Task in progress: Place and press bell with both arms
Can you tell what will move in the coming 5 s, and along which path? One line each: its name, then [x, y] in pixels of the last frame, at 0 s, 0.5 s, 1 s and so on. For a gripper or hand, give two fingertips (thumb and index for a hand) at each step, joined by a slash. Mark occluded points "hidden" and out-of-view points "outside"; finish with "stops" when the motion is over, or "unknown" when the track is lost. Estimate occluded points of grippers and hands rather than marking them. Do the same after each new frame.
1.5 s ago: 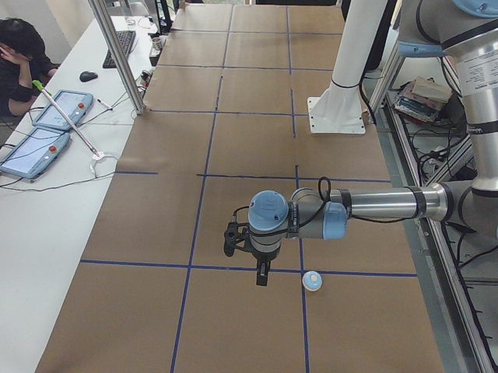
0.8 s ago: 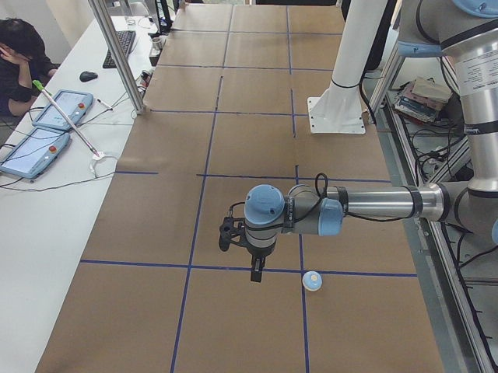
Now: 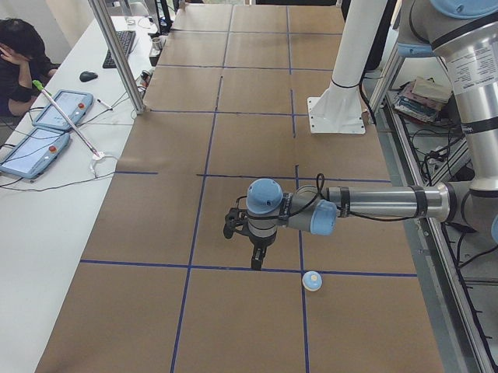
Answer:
light blue call bell: [312, 281] [312, 281] [312, 281] [312, 281] [312, 281] [312, 281] [303, 268] [278, 243] [246, 215] [219, 183] [203, 143]
robot's left gripper: [257, 266]/[264, 240] [283, 291]/[288, 266] [297, 285]/[302, 261] [308, 288]/[312, 264] [311, 292]/[316, 268] [312, 293]/[316, 272] [307, 282]/[311, 265] [277, 255]/[281, 239] [246, 231]/[250, 216] [215, 190]/[220, 177] [204, 152]/[206, 141]

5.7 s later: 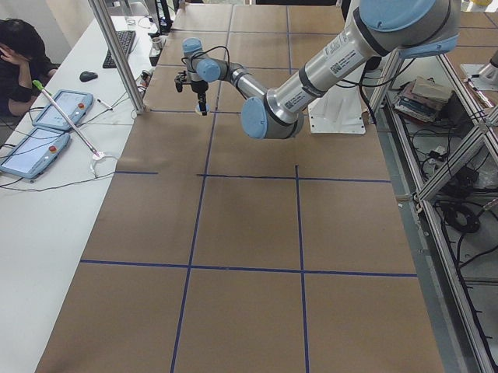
light blue call bell: [202, 109] [212, 108] [217, 109] [219, 111] stops
person's hand: [2, 56]/[1, 45] [2, 56]/[1, 45] [2, 56]/[1, 45] [2, 56]/[1, 45] [2, 56]/[1, 45] [2, 56]/[1, 45] [2, 56]/[1, 45] [8, 56]/[9, 48] [13, 56]/[18, 50] stops
robot's left gripper: [205, 116]/[205, 108] [217, 113]/[216, 105] [219, 115]/[219, 107] [222, 115]/[222, 107] [223, 116]/[223, 108] [220, 109]/[219, 98] [208, 119]/[211, 107] [195, 155]/[202, 139] [200, 219]/[208, 197] [226, 268]/[232, 239] [231, 274]/[236, 245]
robot's right gripper: [260, 6]/outside [260, 6]/outside [260, 6]/outside [260, 7]/outside [260, 7]/outside [260, 7]/outside [259, 6]/outside [259, 6]/outside [257, 6]/outside [252, 5]/outside [239, 15]/[236, 9]

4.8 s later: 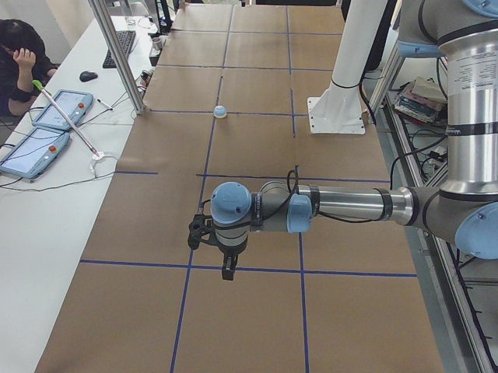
person's hand: [14, 54]/[21, 49] [13, 54]/[19, 51] [11, 54]/[16, 52] [11, 54]/[13, 50] [10, 53]/[10, 48] [9, 53]/[8, 47] stops
robot's right gripper: [244, 9]/[241, 4] [234, 34]/[232, 28] [231, 70]/[231, 61] [219, 99]/[220, 91] [217, 105]/[217, 105] [221, 107]/[221, 107] [222, 109]/[222, 109] [221, 108]/[221, 108] [215, 101]/[215, 100] [211, 81]/[211, 74] [221, 49]/[218, 42]

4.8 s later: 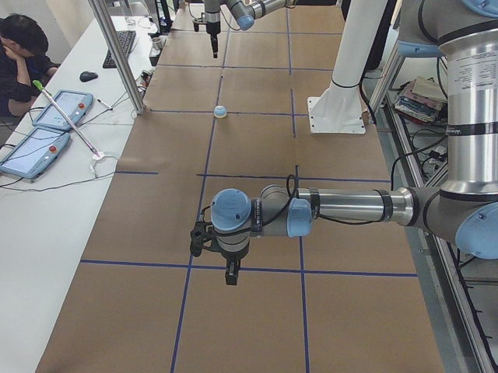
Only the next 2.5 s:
robot's left gripper: [234, 278]/[238, 249] [233, 277]/[236, 248] [238, 281]/[241, 251] [248, 292]/[250, 262] stops
robot's right gripper: [216, 60]/[215, 52] [233, 27]/[229, 21] [249, 7]/[246, 2] [252, 4]/outside stops

